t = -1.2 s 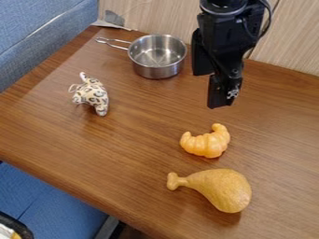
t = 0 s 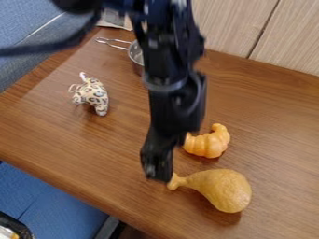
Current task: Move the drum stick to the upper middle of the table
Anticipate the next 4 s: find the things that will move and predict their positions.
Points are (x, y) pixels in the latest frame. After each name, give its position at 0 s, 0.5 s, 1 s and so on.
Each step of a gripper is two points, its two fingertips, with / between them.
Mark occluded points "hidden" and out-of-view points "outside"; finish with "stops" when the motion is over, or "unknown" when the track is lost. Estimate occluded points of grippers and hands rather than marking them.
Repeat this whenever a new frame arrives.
toy chicken drumstick: (213, 190) (215, 191) (217, 192) (214, 195) (230, 140) (248, 88) (254, 65) (250, 67) (247, 68)
black robot gripper: (160, 180)/(181, 143) (170, 186)/(186, 159) (179, 193)/(190, 176) (182, 201)/(188, 192) (197, 151)/(201, 144) (220, 102)/(220, 96) (233, 79)/(230, 72) (231, 81)/(225, 69) (230, 85)/(219, 66)

